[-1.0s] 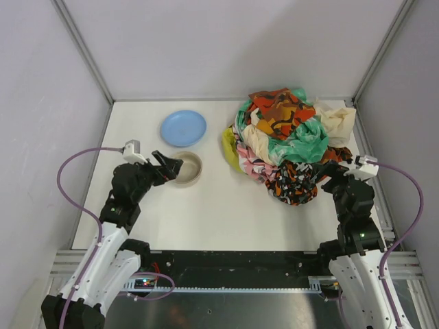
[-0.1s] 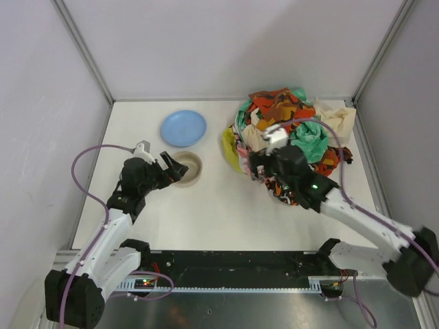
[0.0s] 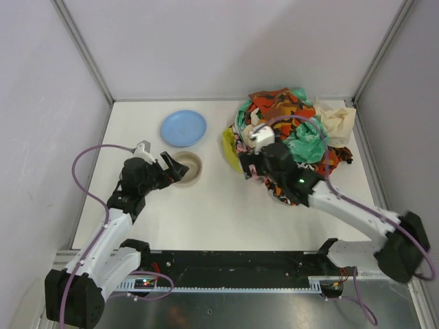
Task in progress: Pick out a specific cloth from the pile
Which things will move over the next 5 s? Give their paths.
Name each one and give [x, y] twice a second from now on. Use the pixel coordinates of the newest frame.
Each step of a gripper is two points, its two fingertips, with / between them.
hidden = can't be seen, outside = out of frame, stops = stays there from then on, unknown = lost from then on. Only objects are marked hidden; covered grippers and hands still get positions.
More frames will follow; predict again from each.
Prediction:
yellow cloth: [237, 149] [244, 149] [251, 150] [255, 150] [262, 149] [239, 124] [205, 117] [232, 139] [242, 163] [249, 177] [252, 182]
orange camouflage cloth: [283, 114] [288, 113] [293, 111] [295, 110] [302, 108] [305, 110] stops
green and white cloth: [295, 136] [303, 133] [310, 130] [313, 129] [320, 128] [326, 124] stops
cream cloth: [329, 125] [334, 122] [339, 119] [342, 119] [350, 118] [352, 113] stops
pink patterned cloth: [254, 162] [260, 157] [267, 153] [270, 153] [276, 152] [280, 141] [281, 141] [284, 142] [286, 143] [281, 141] [281, 141]
black, orange and white patterned cloth: [294, 182] [298, 182] [302, 181] [304, 180] [308, 178] [314, 177] stops
left gripper: [163, 153]/[187, 169] [192, 135]/[210, 155] [221, 117]/[233, 141] [247, 129]/[252, 145] [256, 136]/[257, 142] [225, 96]/[224, 100] [196, 75]/[194, 80] [218, 97]/[216, 102] [229, 132]/[227, 136] [245, 166]/[243, 175] [239, 158]/[239, 186]
right gripper: [247, 178]/[241, 155] [252, 160]/[252, 142] [257, 141]/[263, 129] [261, 140]/[266, 127] [265, 140]/[267, 127] [285, 148]/[285, 132] [292, 151]/[294, 133] [292, 147]/[297, 134] [292, 140]/[304, 142] [298, 162]/[309, 169] [301, 167]/[314, 178]

